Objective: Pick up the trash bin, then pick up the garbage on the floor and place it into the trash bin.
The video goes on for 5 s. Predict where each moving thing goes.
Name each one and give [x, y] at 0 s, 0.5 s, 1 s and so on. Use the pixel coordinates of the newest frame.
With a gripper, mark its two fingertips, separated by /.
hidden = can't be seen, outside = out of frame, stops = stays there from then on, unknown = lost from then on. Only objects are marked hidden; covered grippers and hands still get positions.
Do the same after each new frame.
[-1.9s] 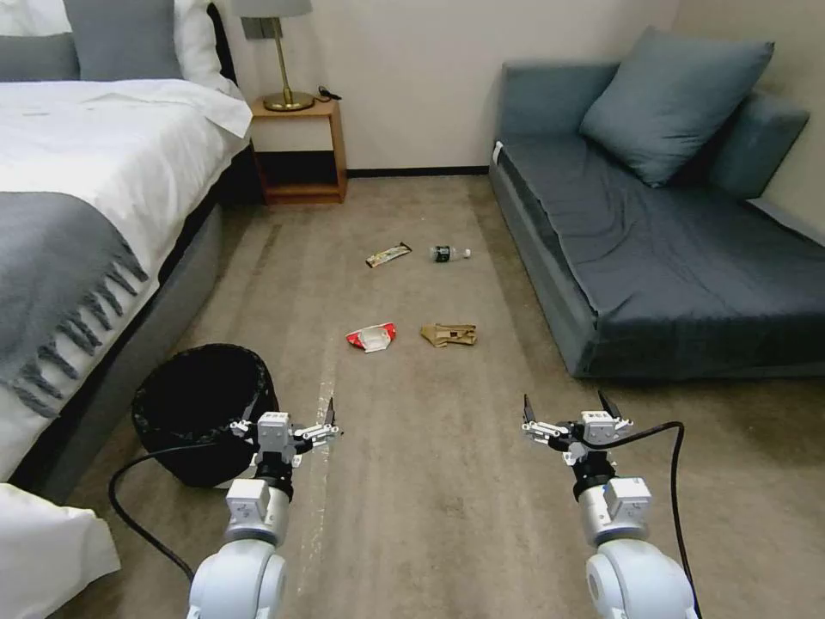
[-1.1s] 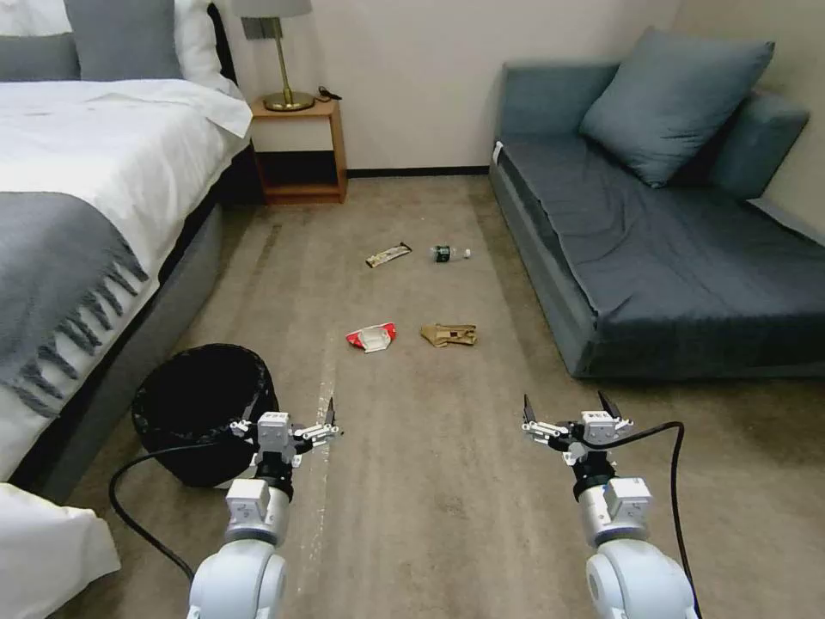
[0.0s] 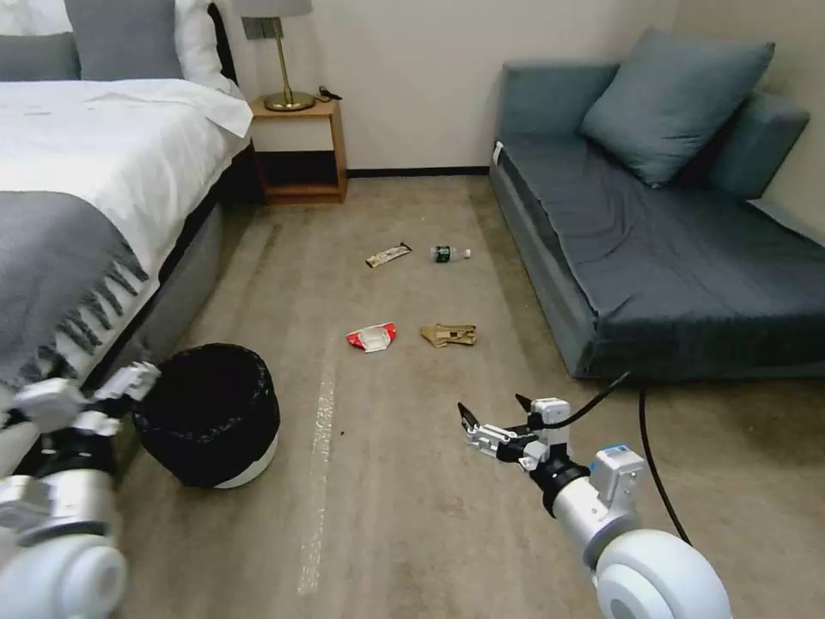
trash bin with black liner: [206, 415] [206, 415] [206, 415] [206, 415] [209, 414] [212, 412] [218, 418] [169, 384] [122, 389] [130, 392] [134, 394]
robot's left gripper: [60, 357]/[137, 335] outside/[74, 330] outside/[39, 333] [95, 410]/[143, 375] [144, 435]/[181, 397] [173, 439]/[195, 409] [174, 440]/[179, 432] [121, 410]/[122, 409] [52, 406]/[54, 405] [57, 412]/[60, 411] [62, 414]/[64, 413]
robot's right gripper: [519, 397]/[462, 405] [536, 376]/[480, 382] [539, 373]/[484, 378] [551, 375]/[494, 378] [561, 372]/[504, 374] [560, 367]/[503, 368] [552, 368]/[497, 367] [543, 368]/[489, 368] stops

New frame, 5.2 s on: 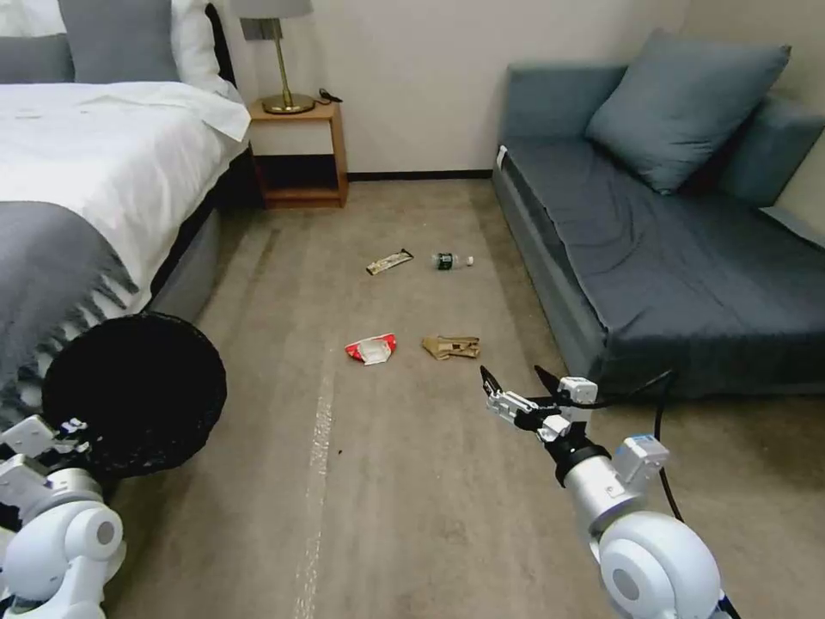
trash bin with black liner: [134, 395] [133, 399] [130, 403] [126, 408] [125, 411] [126, 413] [123, 418] [119, 427] [116, 434] [116, 438] [116, 443]
red and white wrapper: [371, 348] [370, 366] [367, 387] [363, 416] [360, 447] [355, 481] [353, 496] stops
crumpled brown paper bag: [451, 347] [452, 364] [453, 385] [456, 415] [458, 446] [462, 479] [463, 494] stops
long yellow snack wrapper: [389, 262] [388, 271] [387, 284] [384, 301] [382, 317] [381, 335] [380, 342] stops
plastic bottle with green label: [451, 260] [453, 271] [454, 284] [455, 301] [456, 317] [458, 335] [459, 342] stops
robot's left gripper: [64, 414]/[66, 413] [65, 417]/[67, 416] [63, 423]/[66, 421] [55, 430]/[57, 428] [55, 433]/[57, 432] [58, 432]/[60, 431] [59, 433]/[61, 432] [42, 441]/[44, 440] [48, 450]/[50, 449] [45, 457]/[47, 456] [49, 462]/[51, 461]
robot's right gripper: [538, 369]/[485, 369] [537, 371]/[484, 371] [536, 373]/[483, 374] [534, 375]/[481, 377] [533, 379]/[479, 381] [530, 382]/[476, 385] [521, 383]/[469, 387] [468, 362]/[426, 384] [399, 383]/[369, 414] [365, 457]/[342, 500] [352, 472]/[329, 515]

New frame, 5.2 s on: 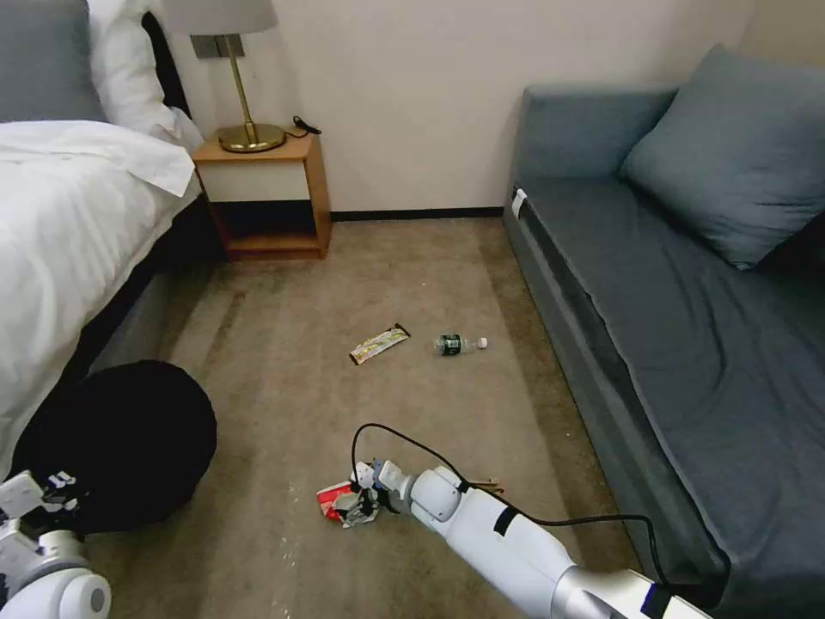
trash bin with black liner: [116, 445] [132, 445] [130, 451] [143, 454] [161, 452] [179, 451] [192, 450] [194, 453] [192, 458] [192, 463] [193, 468]
red and white wrapper: [353, 499] [353, 498] [352, 491] [322, 437] [278, 436] [234, 434] [209, 450] [205, 457] [203, 460] [203, 464] [203, 467]
robot's left gripper: [49, 462]/[51, 461] [60, 461]/[62, 460] [56, 468]/[58, 466] [71, 469]/[73, 468] [96, 464]/[98, 463] [110, 459]/[112, 457] [130, 461]/[131, 460] [127, 466]/[128, 465] [127, 470]/[129, 468] [123, 477]/[125, 476] [129, 481]/[131, 480]
robot's right gripper: [359, 470]/[338, 510] [361, 482]/[352, 499] [354, 489]/[354, 489] [330, 434]/[330, 434] [213, 420]/[213, 420] [216, 429]/[216, 429] [229, 414]/[211, 434] [306, 413]/[275, 460] [430, 461]/[424, 513] [467, 472]/[460, 519] [477, 471]/[470, 500]

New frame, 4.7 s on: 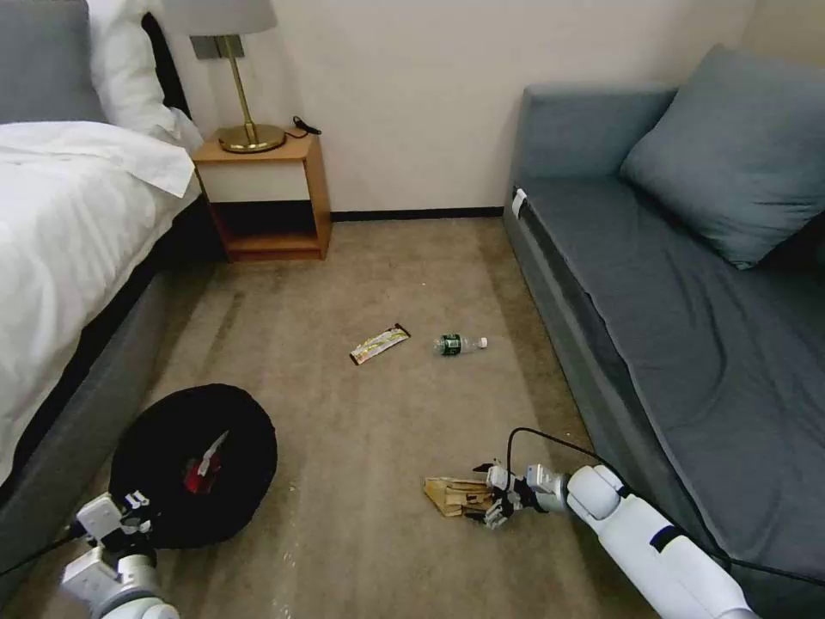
crumpled brown paper bag: [463, 496] [461, 492] [434, 484] [311, 461] [206, 446] [193, 444] [201, 446] [217, 446] stops
long yellow snack wrapper: [380, 344] [380, 344] [380, 344] [380, 344] [380, 344] [380, 344] [380, 344] [380, 344] [380, 345] [380, 350] [379, 365]
plastic bottle with green label: [459, 344] [459, 344] [459, 344] [459, 344] [459, 344] [459, 344] [459, 344] [459, 344] [459, 345] [460, 350] [462, 367]
robot's left gripper: [126, 478]/[127, 477] [128, 483]/[130, 482] [123, 485]/[125, 484] [126, 482]/[127, 481] [138, 475]/[140, 474] [138, 473]/[140, 471] [131, 472]/[133, 471] [115, 470]/[117, 468] stops
robot's right gripper: [476, 471]/[468, 515] [474, 478]/[470, 499] [460, 485]/[460, 485] [355, 448]/[355, 448] [215, 457]/[215, 457] [211, 442]/[207, 446] [240, 437]/[216, 467] [331, 382]/[289, 412] [440, 380]/[402, 392] [443, 378]/[405, 390] [444, 385]/[406, 398]

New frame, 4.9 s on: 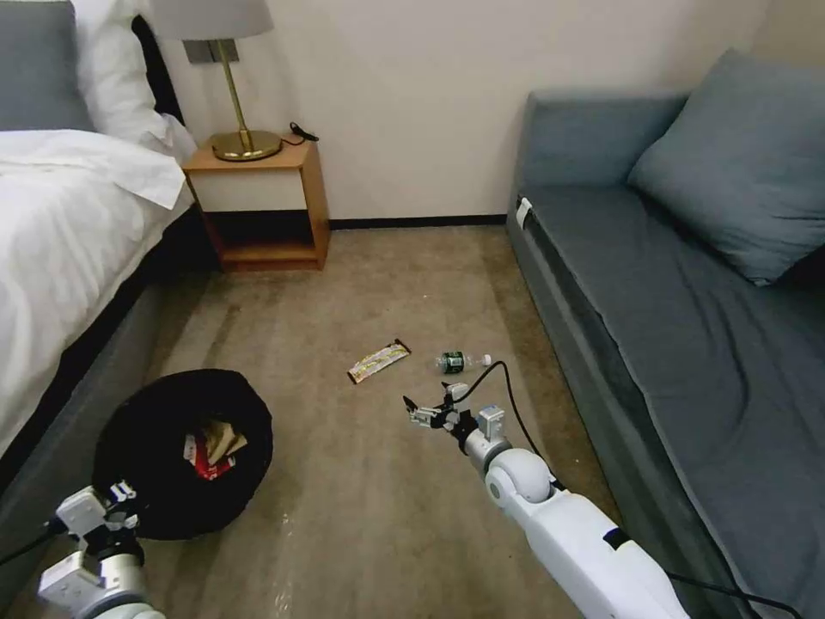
trash bin with black liner: [183, 454] [179, 459] [176, 463] [175, 466] [172, 466] [158, 466] stops
red and white wrapper: [208, 455] [203, 460] [200, 465] [198, 467] [196, 467] [182, 468] stops
crumpled brown paper bag: [220, 441] [216, 447] [212, 452] [211, 455] [209, 454] [195, 454] stops
long yellow snack wrapper: [379, 361] [377, 382] [375, 404] [374, 431] [373, 459] [373, 465] [373, 467] [373, 467] [369, 465] [363, 463] [361, 456]
plastic bottle with green label: [462, 362] [464, 383] [466, 405] [470, 433] [476, 462] [479, 468] stops
robot's left gripper: [111, 465]/[114, 464] [114, 470]/[116, 468] [104, 476]/[106, 475] [104, 478]/[106, 477] [104, 477]/[106, 476] [87, 479]/[89, 478] [80, 479]/[82, 478] [86, 482]/[88, 481] stops
robot's right gripper: [443, 384]/[405, 397] [443, 389]/[405, 402] [440, 390]/[402, 405] [439, 393]/[401, 408] [432, 391]/[394, 410] [384, 387]/[362, 422] [373, 424]/[359, 463] [385, 437]/[370, 475] [394, 441]/[380, 475] [389, 454]/[382, 468] [378, 461]/[378, 462]

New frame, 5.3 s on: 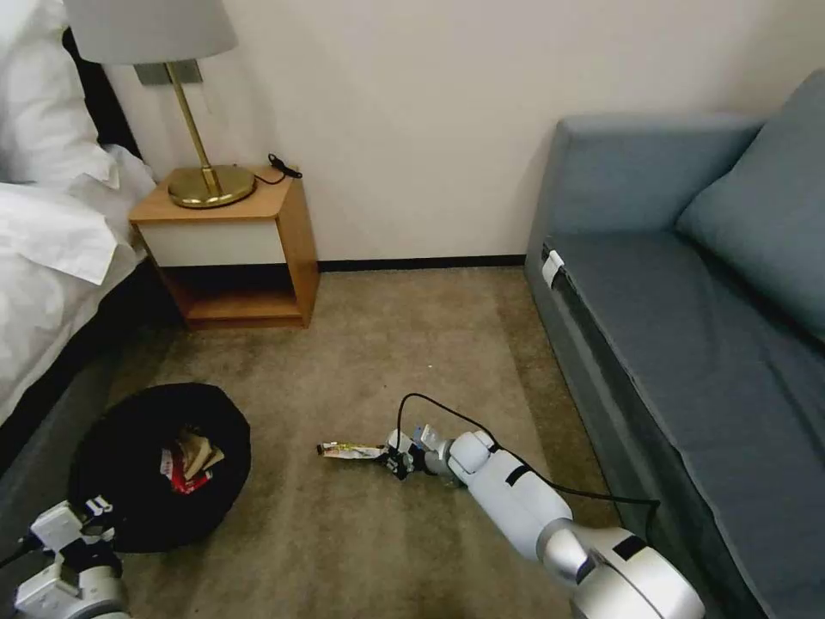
trash bin with black liner: [160, 467] [163, 465] [189, 461] [202, 462] [206, 464] [199, 462] [191, 459] [181, 458] [177, 462] [179, 469] [178, 471]
red and white wrapper: [184, 469] [188, 467] [211, 464] [223, 464] [225, 466] [217, 464] [211, 461] [203, 459] [199, 462] [201, 469] [200, 471]
crumpled brown paper bag: [197, 454] [201, 453] [223, 451] [235, 450] [237, 451] [229, 450] [223, 446] [215, 445] [212, 447] [214, 454] [213, 455]
long yellow snack wrapper: [360, 451] [341, 413] [257, 387] [227, 413] [216, 440] [203, 454] [195, 458] [187, 457] [183, 461] [185, 467] [184, 468]
robot's left gripper: [85, 481]/[87, 480] [88, 479]/[90, 478] [124, 471]/[126, 470] [132, 469]/[134, 468] [136, 470]/[138, 469] [127, 471]/[129, 470] [120, 469]/[122, 467] [104, 458]/[106, 457] [103, 473]/[105, 472] [103, 479]/[105, 478] [104, 480]/[106, 479]
robot's right gripper: [378, 458]/[378, 458] [363, 423]/[363, 423] [281, 406]/[281, 407] [221, 448]/[220, 448] [251, 453]/[251, 453] [256, 433]/[239, 459] [265, 413]/[232, 465] [342, 395]/[315, 444] [439, 437]/[431, 488] [478, 440]/[471, 485] [475, 444]/[468, 484]

